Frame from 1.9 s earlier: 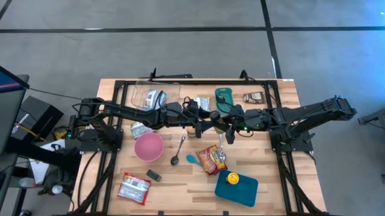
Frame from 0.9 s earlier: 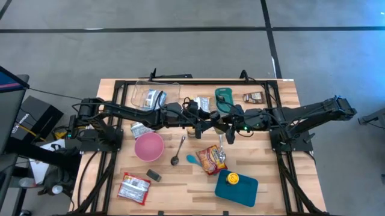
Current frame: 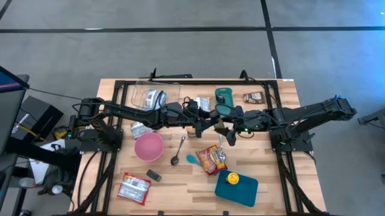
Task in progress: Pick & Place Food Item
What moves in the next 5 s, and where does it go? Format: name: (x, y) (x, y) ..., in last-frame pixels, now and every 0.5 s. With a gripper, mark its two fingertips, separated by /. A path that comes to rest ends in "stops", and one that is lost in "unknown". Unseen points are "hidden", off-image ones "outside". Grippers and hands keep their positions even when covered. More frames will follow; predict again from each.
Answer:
robot's left gripper: (216, 114)/(218, 120) (214, 116)/(216, 122) (211, 116)/(214, 123) (213, 118)/(215, 125) (215, 121)/(216, 129) stops
robot's right gripper: (215, 130)/(219, 121) (224, 127)/(227, 118) (225, 124)/(229, 115) (220, 121)/(225, 112) (215, 125)/(218, 114) (213, 126)/(216, 115) stops

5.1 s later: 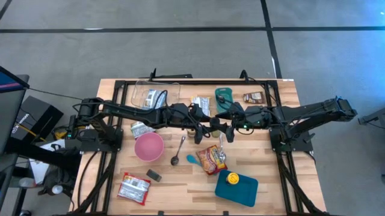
spice jar with black lid: (215, 127) (215, 126) (214, 125) (214, 123) (213, 120) stops
robot's left gripper: (215, 122)/(217, 129) (215, 120)/(217, 127) (215, 119)/(217, 126) (214, 117)/(216, 123) (213, 113)/(216, 118) stops
robot's right gripper: (212, 125)/(215, 116) (212, 121)/(216, 113) (212, 119)/(216, 112) (214, 113)/(218, 108) (216, 109)/(219, 107) (214, 110)/(216, 108) (213, 109)/(216, 105) (211, 108)/(216, 105) (207, 111)/(211, 107) stops

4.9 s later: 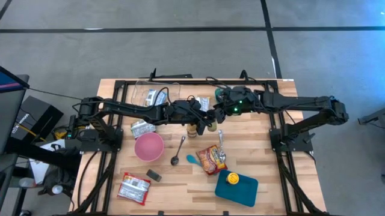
spice jar with black lid: (212, 121) (211, 121) (211, 121) (211, 121) (212, 121) (218, 119) (228, 123) (238, 137) (246, 157) (252, 175) (250, 180)
robot's right gripper: (207, 112)/(213, 107) (205, 115)/(212, 109) (206, 115)/(213, 110) (207, 114)/(211, 111) (207, 114)/(212, 111) (213, 113)/(218, 109) (224, 116)/(229, 112) (234, 133)/(238, 128) (243, 153)/(246, 146) (250, 176)/(252, 169) (250, 184)/(253, 176)

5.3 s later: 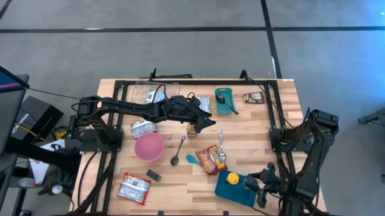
robot's left gripper: (212, 116)/(216, 123) (212, 116)/(216, 122) (212, 116)/(216, 122) (212, 116)/(216, 122) (212, 116)/(216, 122) (212, 115)/(216, 122) (212, 115)/(216, 121) (200, 106)/(204, 114) (186, 101)/(191, 110) stops
robot's right gripper: (246, 184)/(249, 176) (243, 185)/(247, 177) (244, 186)/(248, 177) (244, 186)/(248, 177) (246, 186)/(250, 175) (248, 180)/(251, 170) (245, 163)/(249, 155) (238, 149)/(244, 143) (231, 142)/(239, 139) (222, 142)/(229, 141) (219, 145)/(224, 144)

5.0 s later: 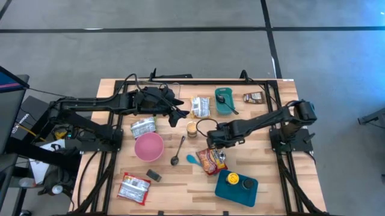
shiny silver spoon: (221, 147) (221, 147) (221, 147) (221, 147) (222, 146) (225, 141) (228, 128) (232, 114) (234, 101) (232, 93) (228, 94)
robot's right gripper: (219, 145)/(224, 144) (220, 146)/(224, 145) (218, 146)/(222, 145) (218, 146)/(221, 145) (220, 145)/(220, 145) (223, 139)/(223, 139) (225, 130)/(225, 130) (231, 112)/(231, 112) (236, 100)/(236, 100) (232, 91)/(232, 91) (227, 93)/(227, 93)

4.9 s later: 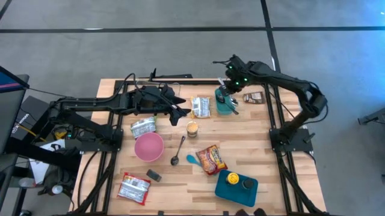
shiny silver spoon: (228, 93) (227, 97) (227, 101) stops
robot's left gripper: (186, 101)/(191, 110) (186, 101)/(191, 110) (186, 100)/(191, 109) (186, 100)/(191, 109) (186, 100)/(191, 109) (186, 100)/(191, 109) (186, 101)/(191, 109) (186, 101)/(191, 111) (188, 111)/(191, 123) (189, 119)/(190, 132) (188, 124)/(189, 137)
robot's right gripper: (228, 92)/(228, 92) (228, 99)/(228, 99) (227, 103)/(228, 103) (227, 103)/(228, 102) (226, 103)/(228, 102) (227, 98)/(229, 97) (233, 87)/(235, 86) (235, 91)/(237, 90) (237, 101)/(238, 99) (235, 117)/(237, 115) (236, 141)/(238, 139)

